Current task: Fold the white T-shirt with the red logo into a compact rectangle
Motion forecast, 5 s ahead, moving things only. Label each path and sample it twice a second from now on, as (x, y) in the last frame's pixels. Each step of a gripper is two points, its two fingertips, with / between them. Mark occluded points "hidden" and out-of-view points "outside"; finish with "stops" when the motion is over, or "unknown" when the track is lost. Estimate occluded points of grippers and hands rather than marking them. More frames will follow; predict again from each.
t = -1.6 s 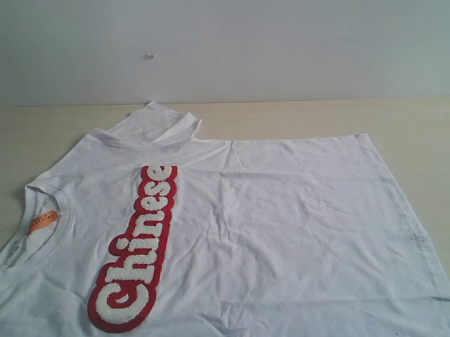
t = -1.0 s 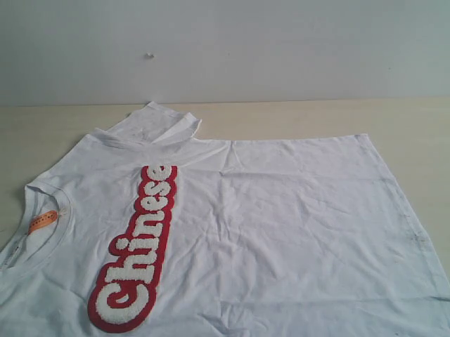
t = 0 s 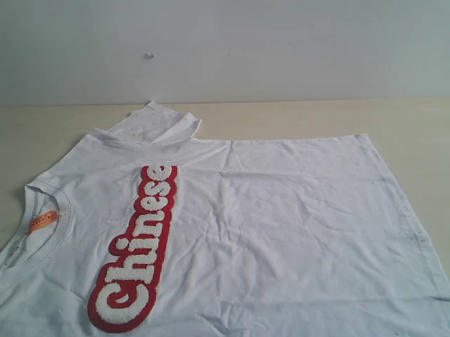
robot's left gripper: outside outside outside outside outside outside (6, 227)/(6, 228) (23, 219)/(10, 276) (32, 205)/(4, 293) (53, 186)/(21, 247) (61, 183)/(35, 236)
robot's right gripper: outside outside outside outside outside (432, 121)/(433, 121) (398, 245)/(398, 245) (415, 283)/(406, 232) (430, 289)/(395, 202) (401, 258)/(366, 196) (400, 262)/(370, 205)

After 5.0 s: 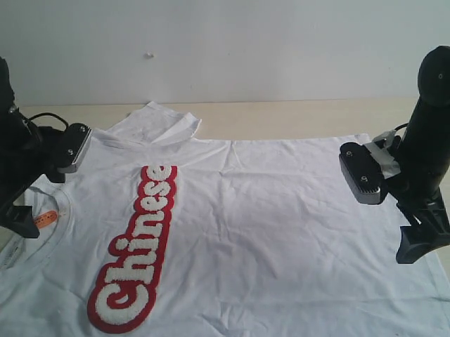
white T-shirt with red logo: (214, 237) (214, 237) (214, 237) (214, 237) (214, 237) (214, 235) (214, 233) (208, 227) (181, 205) (180, 178) (183, 152)
robot's left gripper: (61, 183)/(35, 236) (63, 202)/(36, 248) (66, 208)/(41, 254) (69, 209)/(47, 254) (67, 212)/(42, 257) (70, 213)/(54, 258) (70, 207)/(67, 250) (68, 227)/(68, 231) (8, 161)/(8, 165) outside outside
robot's right gripper: (400, 262)/(370, 205) (393, 269)/(364, 213) (396, 262)/(365, 206) (408, 272)/(382, 219) (395, 268)/(377, 216) (388, 262)/(375, 210) (392, 264)/(382, 212) (384, 238)/(383, 232) (390, 165)/(390, 162) (431, 119)/(431, 116) outside

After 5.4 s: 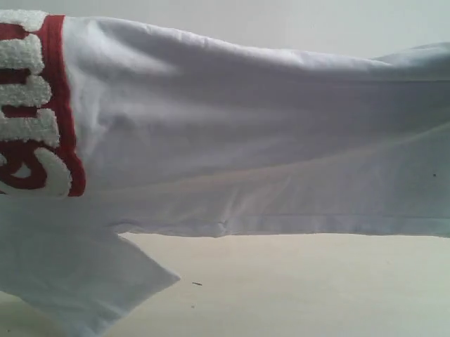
white T-shirt with red logo: (179, 144) (183, 179) (179, 156) (183, 204) (184, 222) (174, 224) (169, 226) stops
robot's left gripper: outside outside outside outside outside (37, 161)/(39, 164) (44, 159)/(60, 172) outside/(42, 158) outside/(12, 198) outside/(31, 278) (5, 324)/(61, 283)
robot's right gripper: outside outside outside outside (393, 171)/(393, 169) (370, 178)/(372, 168) (364, 187)/(371, 159) (360, 194)/(368, 167) (354, 212)/(363, 187) (340, 228)/(350, 207) (340, 230)/(349, 210)

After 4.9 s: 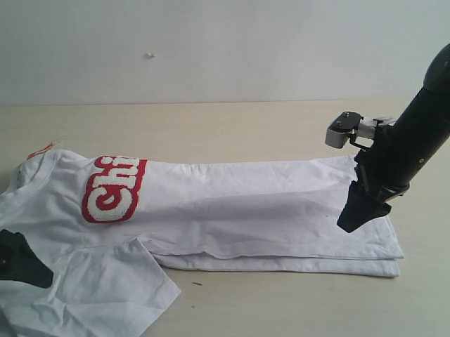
white T-shirt with red logo: (169, 226) (171, 227) (181, 226) (191, 220) (196, 212) stops
robot's left gripper: outside/(53, 284) outside/(77, 301) (58, 326)/(60, 323) (91, 219)/(92, 215) (70, 188)/(70, 185) (64, 190)/(65, 186) (61, 205)/(73, 164) (78, 186)/(80, 177) (59, 212)/(60, 211) (47, 191)/(48, 191) (69, 205)/(70, 205)

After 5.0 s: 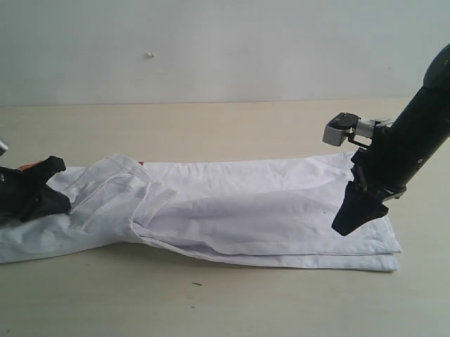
white T-shirt with red logo: (197, 209) (197, 209) (197, 209) (197, 209) (207, 208) (213, 208) (213, 208) (215, 208) (222, 207) (186, 210) (164, 202)
robot's left gripper: (69, 205)/(70, 205) (72, 221)/(95, 203) (50, 231)/(75, 211) (50, 209)/(75, 187) (85, 209)/(107, 188) (102, 173)/(114, 153) (38, 155)/(55, 140) outside/(25, 195) (42, 227)/(58, 211) (23, 219)/(28, 216) outside/(2, 118)
robot's right gripper: (334, 233)/(343, 214) (334, 234)/(343, 215) (334, 234)/(343, 215) (334, 234)/(343, 215) (334, 234)/(343, 216) (335, 234)/(343, 216) (323, 207)/(343, 197) (317, 207)/(337, 199) stops

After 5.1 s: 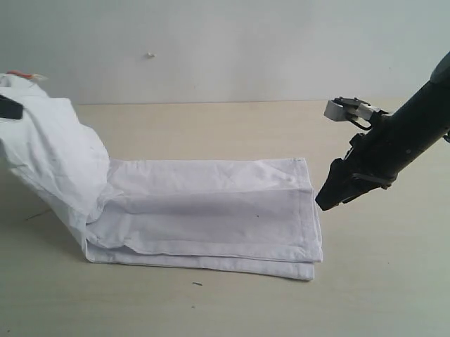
white T-shirt with red logo: (160, 199) (199, 210) (215, 215) stops
robot's left gripper: (27, 118)/(31, 113) (203, 139)/(210, 136) (218, 181)/(263, 170) (191, 213)/(195, 213) (193, 234)/(221, 229) (152, 157)/(153, 157) (67, 138)/(68, 137) outside outside outside outside
robot's right gripper: (317, 206)/(337, 199) (317, 207)/(337, 200) (317, 208)/(336, 201) (301, 196)/(320, 192) (286, 176)/(305, 177) (317, 195)/(322, 193) (331, 144)/(335, 142) (400, 110)/(407, 108) outside outside outside

